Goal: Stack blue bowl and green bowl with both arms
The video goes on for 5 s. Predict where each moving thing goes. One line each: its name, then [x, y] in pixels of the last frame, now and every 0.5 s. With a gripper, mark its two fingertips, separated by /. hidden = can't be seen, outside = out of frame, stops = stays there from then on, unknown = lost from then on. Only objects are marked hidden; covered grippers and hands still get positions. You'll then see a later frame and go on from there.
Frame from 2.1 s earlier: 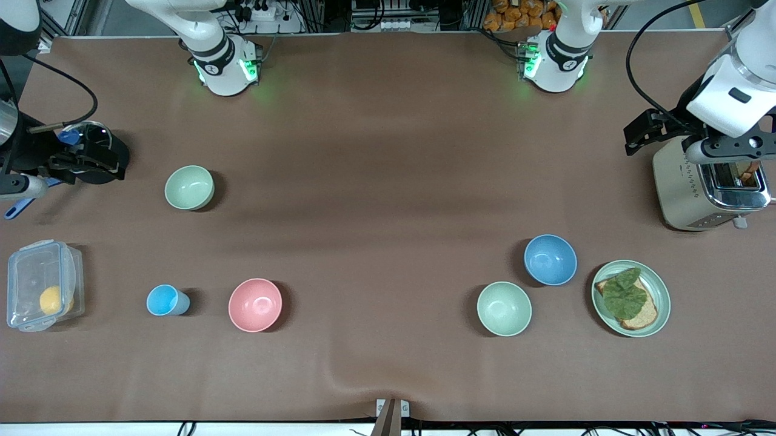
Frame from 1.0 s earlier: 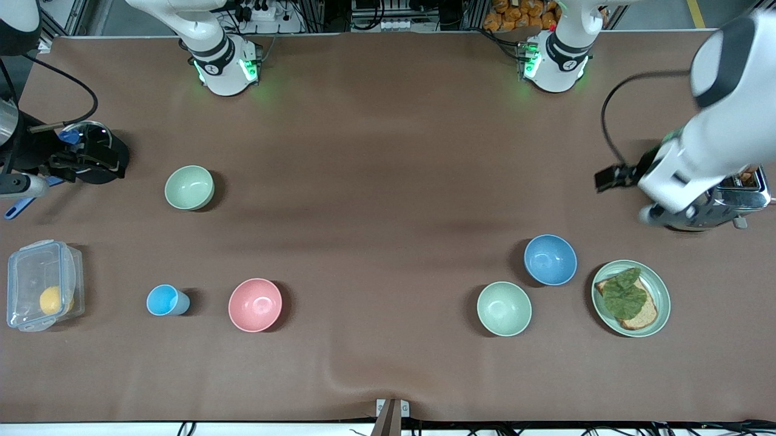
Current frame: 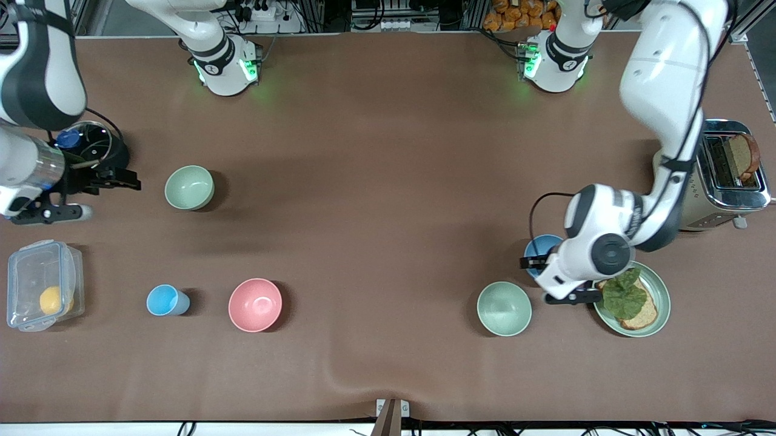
green bowl: [189, 188] [189, 188] [189, 188] [189, 188] [189, 188] [195, 194] [217, 189] [268, 186] [327, 181] [353, 179] [374, 178]
blue bowl: [550, 259] [550, 259] [550, 259] [550, 259] [551, 259] [555, 261] [551, 254] [540, 239] [523, 222] [504, 214] [484, 207]
robot's left gripper: [528, 265]/[562, 262] [512, 269]/[544, 267] [513, 272]/[545, 270] [514, 273]/[546, 270] [524, 272]/[536, 271] [529, 272]/[534, 271] [525, 271]/[530, 270] [524, 246]/[527, 245] [496, 232]/[498, 230] [473, 229]/[475, 228] [461, 224]/[462, 222]
robot's right gripper: [100, 190]/[138, 186] [119, 201]/[153, 195] [137, 202]/[169, 196] [151, 205]/[180, 200] [162, 207]/[178, 204] [172, 201]/[173, 201] [181, 192]/[182, 192] [253, 183]/[254, 184] [306, 174]/[308, 175] [344, 167]/[345, 167] [355, 169]/[356, 170]

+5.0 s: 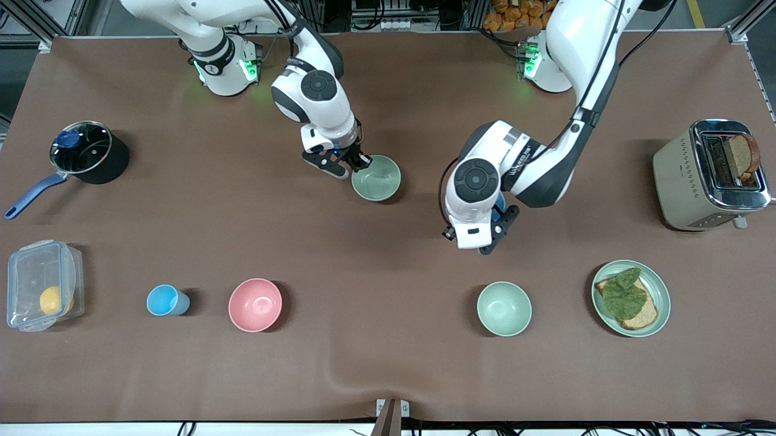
blue bowl: [483, 206] [456, 196] [429, 185] [405, 182] [383, 178] [377, 178] stops
robot's left gripper: [459, 224]/[461, 222] [433, 208]/[434, 206] [412, 195]/[413, 192] [390, 196]/[390, 193] [370, 193]/[371, 191] [363, 195]/[368, 183] [365, 198]/[376, 168] [404, 202]/[415, 168] [470, 229]/[490, 196] [550, 239]/[580, 209] [593, 190]/[637, 172]
robot's right gripper: [355, 169]/[356, 170] [354, 171]/[368, 180] [333, 172]/[355, 192] [329, 178]/[342, 205] [341, 188]/[348, 215] [344, 188]/[350, 216] [344, 185]/[351, 212] [287, 171]/[306, 197] [195, 177]/[223, 193] [127, 180]/[161, 181] [70, 170]/[114, 166]

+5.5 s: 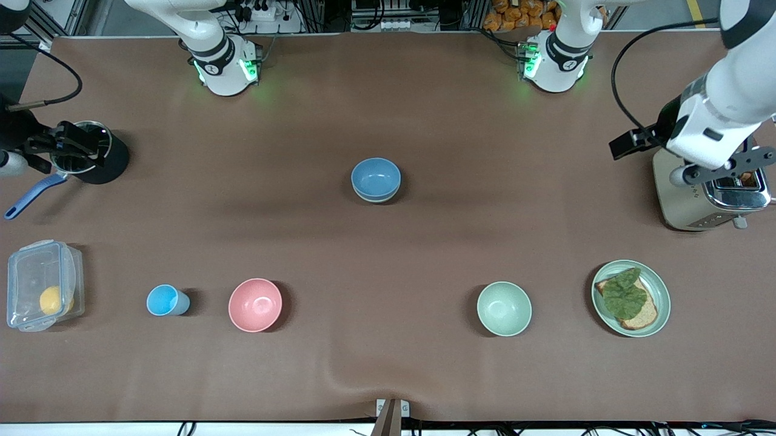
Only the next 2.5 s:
robot's left gripper: [615, 156]/[661, 143] [616, 146]/[665, 141] [618, 146]/[669, 145] [635, 138]/[689, 142] [644, 139]/[698, 142] [644, 139]/[697, 141]

